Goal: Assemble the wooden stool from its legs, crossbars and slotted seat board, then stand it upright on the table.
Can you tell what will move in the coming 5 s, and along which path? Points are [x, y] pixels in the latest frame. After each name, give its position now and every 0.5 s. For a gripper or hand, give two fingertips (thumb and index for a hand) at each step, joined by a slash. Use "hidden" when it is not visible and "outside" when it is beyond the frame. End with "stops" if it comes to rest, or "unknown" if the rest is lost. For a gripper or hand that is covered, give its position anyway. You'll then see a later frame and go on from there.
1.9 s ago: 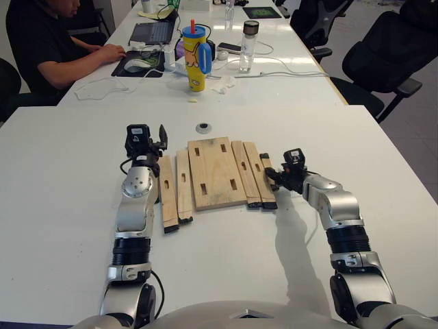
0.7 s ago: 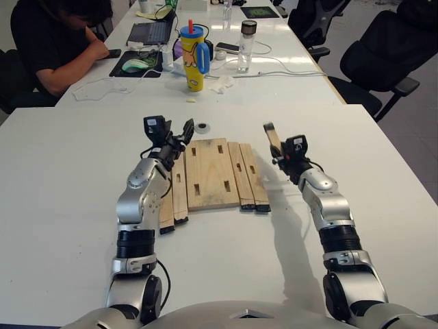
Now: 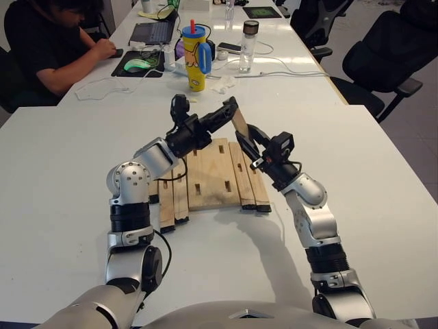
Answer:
long wooden leg: [166, 194] [166, 194] [166, 194] [166, 194] [165, 194] [164, 194] [157, 194] stops
long wooden leg: [180, 187] [180, 187] [180, 187] [180, 187] [180, 187] [178, 187] [173, 187] stops
short wooden crossbar: [242, 126] [237, 133] [235, 132] [191, 152] [163, 165] [165, 164] stops
left gripper: [233, 99]/[237, 106] [228, 103]/[236, 106] [226, 102]/[233, 106] [175, 129]/[181, 130] [144, 145]/[150, 145] [150, 145]/[156, 145] [158, 146]/[166, 145] [155, 140]/[169, 141] [153, 110]/[173, 111] [138, 85]/[160, 85] [127, 122]/[143, 125]
right gripper: [235, 131]/[248, 124] [231, 136]/[242, 129] [230, 136]/[242, 129] [250, 138]/[263, 133] [260, 139]/[273, 135] [255, 140]/[268, 136] [251, 147]/[264, 142] [248, 154]/[260, 150] [243, 155]/[255, 151] [239, 153]/[251, 148] [251, 143]/[264, 139]
human hand on the right: [109, 43]/[116, 49] [117, 47]/[125, 54] [111, 38]/[118, 38] [49, 27]/[56, 26] [12, 21]/[18, 19] outside outside outside outside outside outside
human hand on the left: [97, 45]/[105, 41] [92, 52]/[107, 45] [103, 39]/[114, 37] [48, 28]/[56, 25] [15, 22]/[21, 17] outside outside outside outside outside outside

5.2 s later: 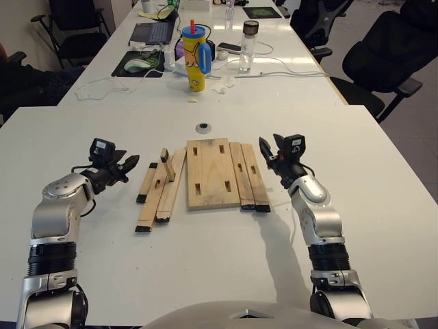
short wooden crossbar: [146, 183] [146, 182] [146, 180] [164, 149] [206, 93] [235, 112] [238, 114] [249, 129] [260, 144] [268, 156] [266, 156]
left gripper: [127, 151]/[139, 156] [131, 162]/[143, 167] [136, 174]/[146, 178] [156, 150]/[166, 157] [197, 93]/[207, 105] [227, 108]/[235, 121] [222, 105]/[231, 116] [191, 83]/[205, 91] [160, 61]/[179, 66] [135, 43]/[157, 44] [131, 39]/[154, 40]
right gripper: [259, 137]/[274, 134] [260, 137]/[274, 134] [260, 137]/[274, 134] [256, 119]/[268, 118] [247, 83]/[258, 86] [249, 78]/[266, 80] [254, 85]/[267, 85] [263, 103]/[274, 103] [271, 122]/[281, 121] [277, 136]/[285, 135] [271, 134]/[279, 133]

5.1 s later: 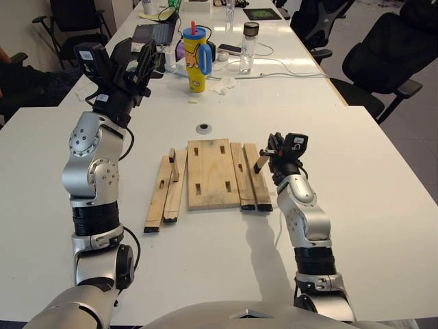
short wooden crossbar: [266, 156] [268, 156] [268, 156] [268, 156] [268, 156] [268, 157] [274, 153] stops
left gripper: [131, 38]/[153, 39] [129, 39]/[152, 40] [125, 42]/[148, 42] [121, 45]/[145, 45] [119, 47]/[142, 46] [119, 47]/[142, 46] [118, 47]/[141, 46] [120, 49]/[143, 47] stops
right gripper: [270, 134]/[278, 132] [274, 134]/[283, 133] [271, 133]/[279, 132] [268, 133]/[276, 132] [266, 135]/[274, 133] [267, 139]/[276, 135] [269, 110]/[285, 108] [291, 76]/[304, 76] [306, 53]/[317, 53] [289, 68]/[300, 68] [273, 84]/[284, 83]

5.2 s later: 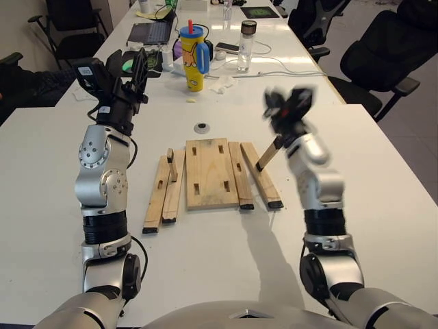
long wooden leg: [174, 186] [174, 186] [174, 186] [174, 186] [176, 185] [187, 158] [211, 129] [234, 132] [240, 139] [247, 151] [259, 154]
short wooden crossbar: [172, 165] [172, 165] [173, 165] [172, 165] [171, 164] [175, 135] [184, 102] [194, 101] [201, 109] [210, 122] [221, 134]
left gripper: [120, 49]/[143, 48] [123, 57]/[145, 57] [141, 110]/[163, 109] [158, 149]/[174, 148] [163, 153]/[173, 152] [163, 116]/[172, 117] [164, 69]/[174, 73] [168, 60]/[177, 63] [172, 66]/[184, 72] [178, 88]/[193, 99] [185, 125]/[197, 138]
right gripper: [266, 90]/[277, 89] [266, 89]/[276, 88] [272, 95]/[283, 93] [262, 99]/[271, 97] [260, 101]/[269, 99] [262, 104]/[271, 103] [263, 110]/[266, 113] [270, 113]/[259, 120] [281, 107]/[263, 115] [277, 114]/[263, 114] [275, 127]/[270, 121]
human hand on the right: outside [12, 67]/[16, 73] [16, 70]/[19, 77] [13, 69]/[16, 75] [14, 69]/[17, 75] [13, 68]/[16, 74] [12, 67]/[14, 75] [15, 68]/[18, 77] [17, 70]/[19, 79] stops

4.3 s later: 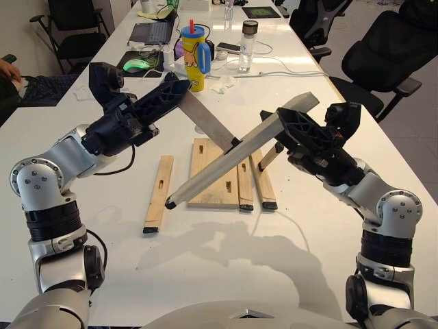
slotted wooden seat board: [214, 173] [213, 173] [213, 173] [213, 172] [214, 171] [215, 170] [215, 170] [215, 169] [216, 167] [216, 164] [211, 168]
long wooden leg: [242, 150] [254, 153] [267, 155] [259, 156] [254, 154] [252, 151] [258, 153] [254, 154] [253, 152] [252, 148] [247, 151]
short wooden crossbar: [205, 118] [217, 129] [228, 141] [222, 150] [217, 152] [216, 151] [222, 152] [219, 156] [218, 155] [218, 152] [213, 157]
left gripper: [176, 73]/[191, 83] [182, 110]/[196, 122] [188, 148]/[200, 161] [199, 178]/[208, 194] [205, 188]/[213, 206] [207, 186]/[214, 204] [207, 186]/[214, 204] [207, 185]/[214, 203] [209, 183]/[217, 200] [213, 180]/[220, 196] [210, 185]/[217, 200]
right gripper: [277, 108]/[261, 112] [276, 121]/[268, 118] [275, 134]/[274, 125] [260, 144]/[262, 130] [252, 148]/[253, 131] [250, 147]/[250, 130] [258, 148]/[257, 132] [254, 152]/[252, 135] [248, 148]/[248, 128] [242, 144]/[248, 120] [243, 164]/[255, 148]
human hand on the right: [17, 71]/[20, 79] [18, 72]/[21, 80] [18, 72]/[22, 81] [19, 72]/[24, 81] [21, 72]/[26, 81] [24, 73]/[28, 82] stops

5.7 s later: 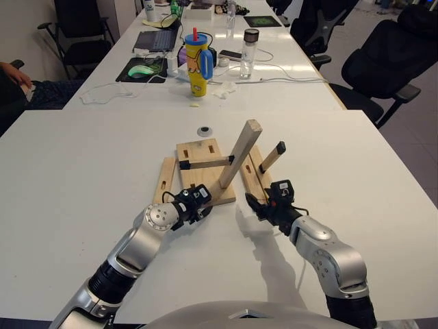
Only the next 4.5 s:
long wooden leg: [240, 154] [243, 153] [246, 151] [247, 149] stops
long wooden leg: [251, 178] [250, 178] [248, 178] [257, 154] [263, 130] [258, 130] [244, 162] [244, 179] [212, 177] [170, 172]
short wooden crossbar: [206, 162] [210, 161] [215, 160] stops
left gripper: [205, 191]/[213, 206] [208, 190]/[216, 205] [212, 189]/[220, 204] [210, 195]/[219, 212] [207, 180]/[214, 199] [205, 127]/[207, 147] [217, 121]/[217, 139] [219, 131]/[219, 142] [188, 138]/[190, 147] [151, 144]/[154, 151]
right gripper: [246, 193]/[265, 188] [245, 191]/[262, 186] [245, 188]/[260, 184] [252, 164]/[267, 161] [264, 150]/[279, 144] [277, 171]/[288, 158] [269, 199]/[273, 182] [270, 212]/[272, 191] [256, 216]/[259, 194] [237, 219]/[243, 196]

